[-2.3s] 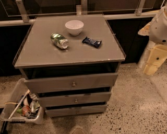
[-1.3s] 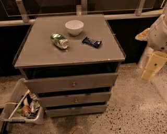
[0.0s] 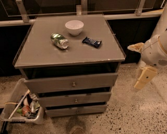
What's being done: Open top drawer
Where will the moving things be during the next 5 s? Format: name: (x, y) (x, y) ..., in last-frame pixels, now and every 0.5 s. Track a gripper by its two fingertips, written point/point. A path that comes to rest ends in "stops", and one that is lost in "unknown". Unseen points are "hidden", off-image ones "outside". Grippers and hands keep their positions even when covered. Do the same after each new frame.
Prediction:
robot gripper: (128, 48)/(135, 91) (123, 51)/(130, 90) (119, 55)/(124, 90) (117, 57)/(122, 91) (115, 58)/(120, 92) (111, 62)/(114, 94) (108, 64)/(111, 94) (106, 64)/(108, 94) (104, 65)/(106, 94) (103, 66)/(105, 95) (103, 66)/(103, 95)

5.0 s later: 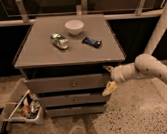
grey top drawer: (71, 78) (71, 78) (71, 78) (71, 78) (71, 78) (71, 79) (71, 81) (71, 82) (71, 83) stops
robot gripper: (103, 66)/(103, 95) (100, 64)/(101, 92) (99, 66)/(100, 94) (98, 67)/(99, 93) (97, 69)/(97, 88) (97, 73)/(96, 84) (97, 76)/(97, 85) (98, 78)/(98, 86) (99, 78)/(99, 88) (100, 79)/(100, 91) (101, 79)/(100, 94)

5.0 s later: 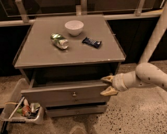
grey top drawer: (71, 84) (71, 85) (71, 86) (71, 87) (71, 88) (71, 88) (71, 89) (71, 90) (71, 93) (71, 96) (71, 97)
robot gripper: (101, 79)/(100, 94) (102, 82)/(102, 93) (102, 84)/(102, 93) (102, 85)/(102, 94) (101, 87)/(102, 98) (101, 88)/(101, 104) (100, 86)/(105, 116) (100, 90)/(102, 110) (102, 95)/(102, 111) (104, 102)/(105, 114) (106, 101)/(108, 118)

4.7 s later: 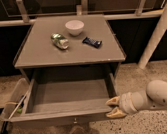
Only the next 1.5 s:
robot gripper: (105, 104)/(106, 115) (106, 99)/(109, 120) (107, 94)/(111, 125) (108, 91)/(113, 128)

